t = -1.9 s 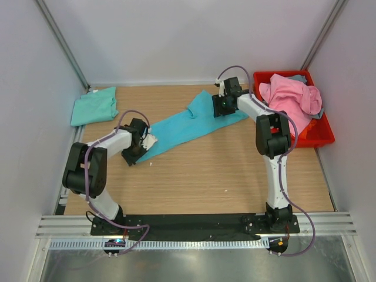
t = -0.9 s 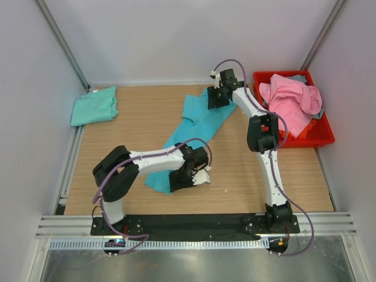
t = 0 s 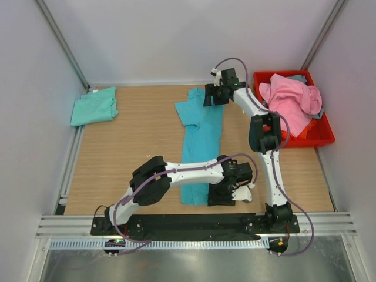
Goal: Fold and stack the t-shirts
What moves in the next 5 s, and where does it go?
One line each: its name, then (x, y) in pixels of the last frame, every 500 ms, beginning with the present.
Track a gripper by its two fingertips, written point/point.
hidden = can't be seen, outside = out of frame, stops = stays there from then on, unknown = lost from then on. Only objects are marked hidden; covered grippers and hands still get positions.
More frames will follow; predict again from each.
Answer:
turquoise blue t-shirt: (201, 143) (201, 143) (201, 143) (201, 143) (201, 143) (201, 143) (201, 143) (201, 140) (202, 129) (203, 125) (203, 123)
robot's left gripper: (211, 196)/(210, 206) (201, 154)/(211, 173) (169, 174)/(181, 174) (171, 187)/(180, 183) (174, 193)/(180, 190) (178, 198)/(183, 195) (181, 196)/(183, 195) (185, 193)/(185, 193) (189, 159)/(189, 159) (191, 141)/(191, 141) (190, 126)/(190, 126)
robot's right gripper: (205, 105)/(215, 104) (227, 99)/(239, 99) (218, 153)/(226, 160) (224, 183)/(234, 192) (220, 192)/(230, 200) (215, 190)/(223, 198) (213, 192)/(217, 195) (213, 196)/(213, 196) (211, 155)/(211, 155) (218, 140)/(218, 140) (216, 132)/(216, 132)

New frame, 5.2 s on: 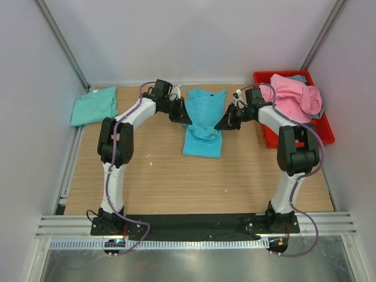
robot's left gripper: (192, 123)/(192, 123) (190, 116)/(194, 114) (187, 129)/(194, 126) (195, 146)/(201, 144) (194, 149)/(200, 146) (193, 149)/(199, 146) (193, 149)/(198, 146) (188, 136)/(196, 133) (180, 154)/(188, 149) (183, 156)/(190, 151) (185, 155)/(190, 151)
robot's right gripper: (216, 128)/(216, 128) (215, 121)/(221, 125) (219, 119)/(228, 124) (204, 135)/(210, 140) (201, 138)/(207, 143) (201, 136)/(208, 141) (207, 97)/(215, 100) (213, 131)/(221, 135) (214, 148)/(223, 154) (211, 157)/(219, 163) (212, 157)/(218, 162)

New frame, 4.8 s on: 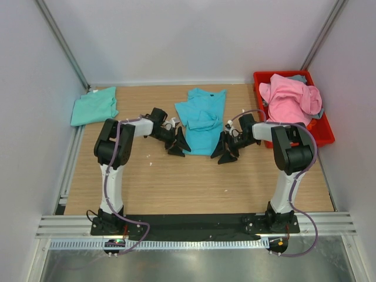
turquoise blue t-shirt: (203, 121) (203, 121) (203, 121) (203, 121) (203, 121) (202, 120) (200, 122) (198, 126) (197, 130) (196, 125) (196, 116)
robot's left gripper: (185, 156)/(191, 151) (183, 155)/(190, 150) (184, 155)/(189, 151) (185, 153)/(190, 150) (186, 152)/(186, 152) (184, 150)/(185, 149) (183, 139)/(183, 139) (182, 131)/(182, 131) (183, 133)/(184, 133) (183, 103)/(183, 103) (169, 111)/(184, 111)
robot's right gripper: (211, 157)/(218, 163) (213, 156)/(219, 161) (214, 155)/(219, 159) (216, 153)/(219, 157) (219, 154)/(219, 155) (222, 150)/(223, 150) (225, 141)/(225, 141) (227, 131)/(227, 131) (225, 132)/(225, 133) (220, 103)/(221, 103) (217, 107)/(226, 108)

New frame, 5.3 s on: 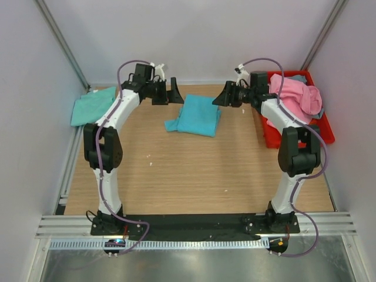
turquoise blue t-shirt: (196, 116) (196, 116) (196, 116) (197, 116) (198, 117) (199, 119) (181, 119) (152, 115) (124, 112) (112, 109) (104, 105)
robot's left gripper: (168, 104)/(183, 102) (156, 122)/(163, 110) (160, 120)/(169, 109) (173, 122)/(187, 116) (187, 125)/(193, 120) (192, 126)/(192, 126) (168, 127)/(168, 127) (140, 122)/(140, 122) (118, 107)/(118, 107) (107, 102)/(107, 102) (98, 94)/(98, 94)
robot's right gripper: (213, 103)/(221, 104) (208, 112)/(214, 114) (202, 114)/(208, 116) (203, 117)/(209, 119) (204, 121)/(210, 123) (204, 122)/(211, 125) (217, 112)/(225, 110) (224, 125)/(233, 120) (227, 126)/(237, 121) (229, 128)/(239, 124) (232, 127)/(241, 123)

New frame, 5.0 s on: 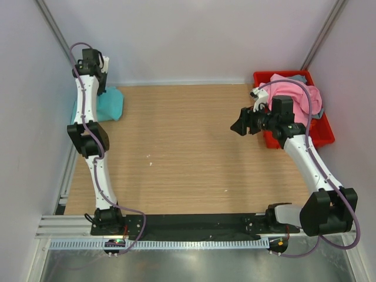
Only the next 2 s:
turquoise blue t-shirt: (104, 105) (99, 104) (94, 105) (89, 110) (87, 112)
robot's left gripper: (98, 94)/(98, 94) (92, 92)/(92, 92) (72, 91)/(84, 94) (100, 96)/(119, 103) (136, 106)/(155, 106)
robot's right gripper: (232, 127)/(241, 123) (232, 127)/(242, 123) (233, 128)/(243, 124) (234, 127)/(245, 124) (252, 119)/(273, 118)

